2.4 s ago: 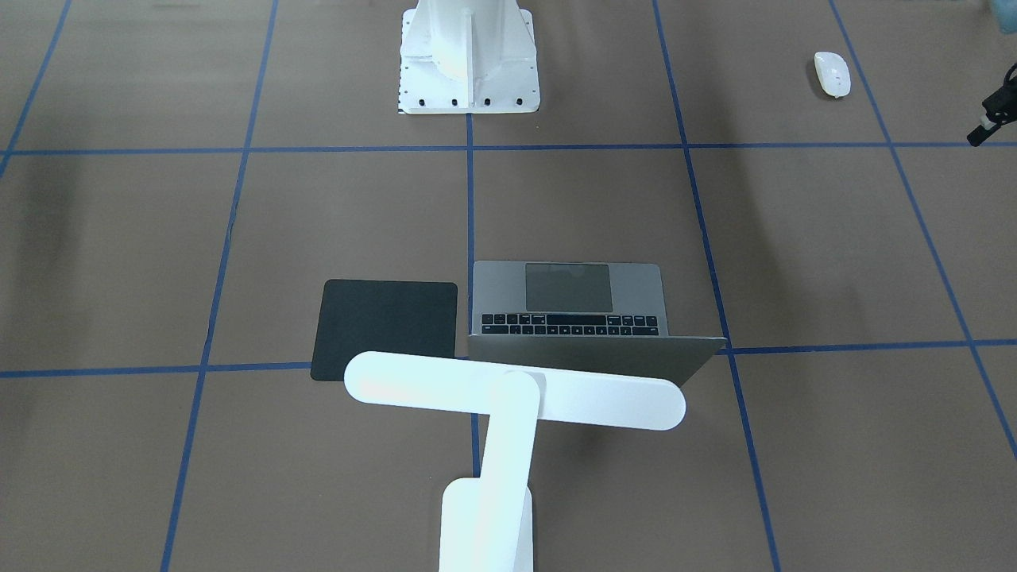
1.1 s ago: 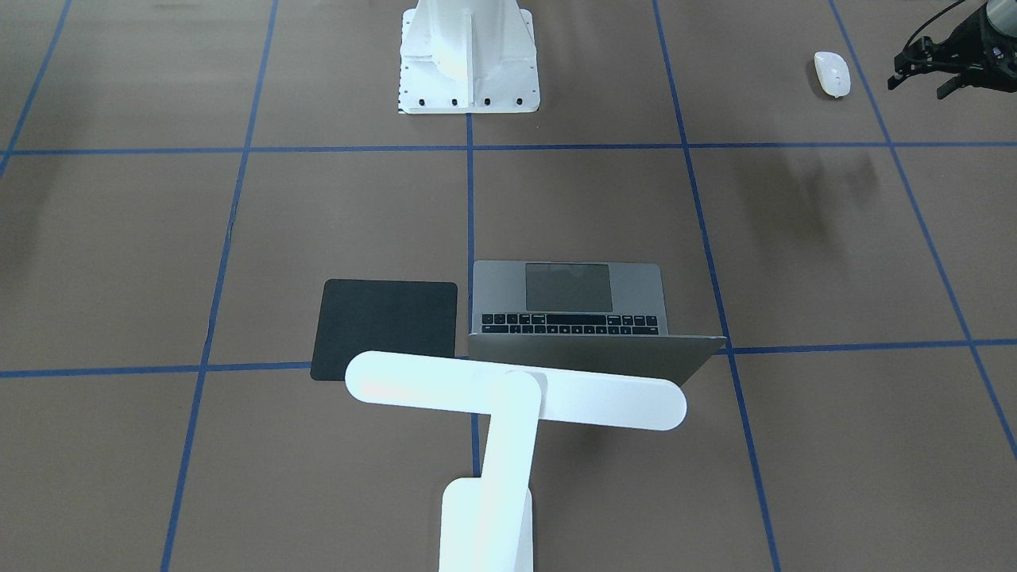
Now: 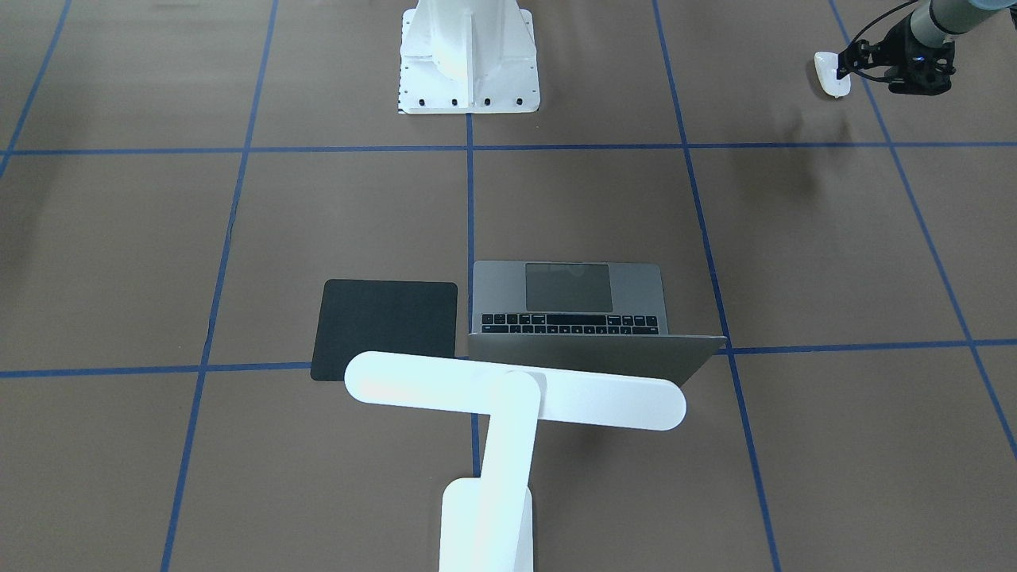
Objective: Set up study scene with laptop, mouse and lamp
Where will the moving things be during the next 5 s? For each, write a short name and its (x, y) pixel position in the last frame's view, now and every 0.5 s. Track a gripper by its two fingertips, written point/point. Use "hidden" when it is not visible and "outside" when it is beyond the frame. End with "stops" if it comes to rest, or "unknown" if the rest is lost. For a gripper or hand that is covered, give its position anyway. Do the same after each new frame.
white computer mouse: (831, 73) (831, 73) (831, 73) (831, 73) (831, 73) (831, 73) (817, 72) (797, 71) (777, 70) (748, 89) (713, 121)
robot's left gripper: (887, 78)/(842, 75) (880, 72)/(835, 69) (870, 69)/(825, 67) (863, 72)/(818, 69) (858, 75)/(815, 71) (848, 74)/(818, 71) (842, 71)/(815, 67) (823, 50)/(796, 45) (799, 57)/(772, 51) (754, 96)/(728, 88) (703, 142)/(675, 135)

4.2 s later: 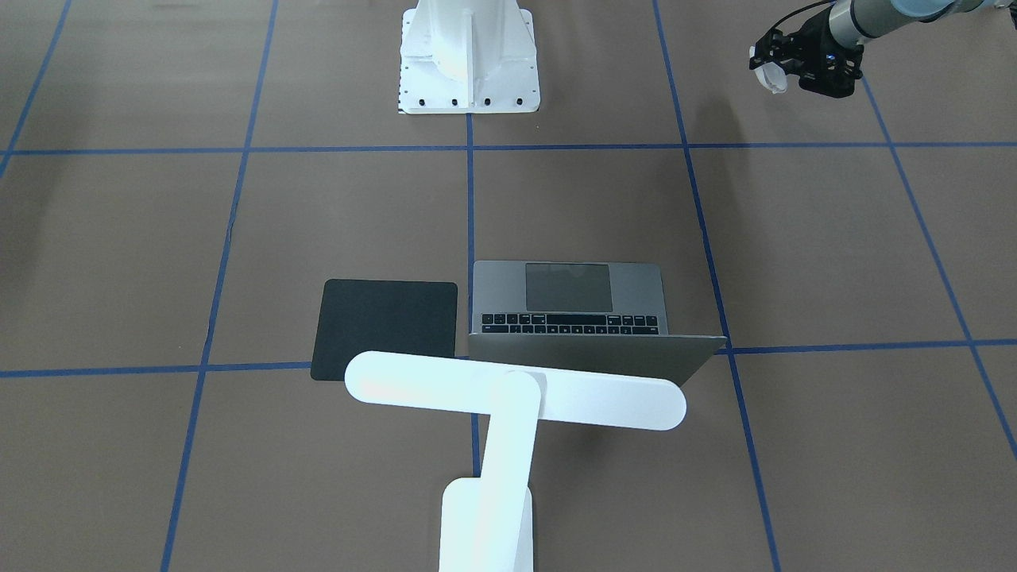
white computer mouse: (769, 70) (734, 102) (685, 134) (604, 166) (544, 215) (487, 265) (434, 310) (418, 313) (421, 318) (424, 322) (427, 326)
robot's left gripper: (783, 70)/(757, 63) (734, 115)/(707, 108) (679, 156)/(648, 150) (607, 169)/(570, 166) (541, 221)/(501, 221) (477, 279)/(436, 281) (450, 310)/(411, 313) (438, 308)/(399, 310) (438, 310)/(399, 310) (445, 315)/(406, 316) (455, 316)/(396, 317)

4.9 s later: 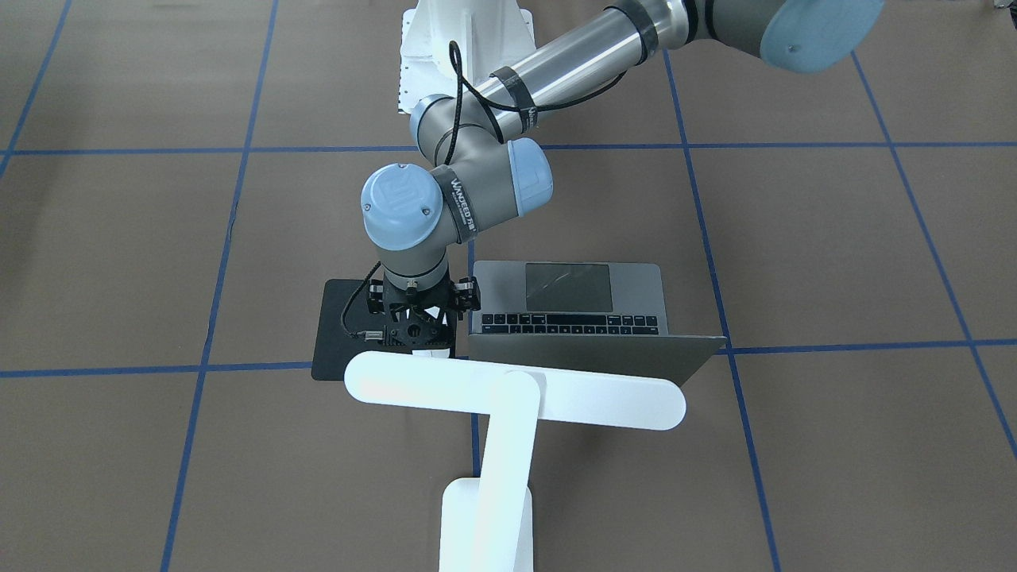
robot's left gripper: (456, 316)/(398, 317) (458, 314)/(399, 312) (552, 308)/(491, 301) (728, 295)/(665, 280) (915, 287)/(846, 267) outside/(996, 232) outside outside stops

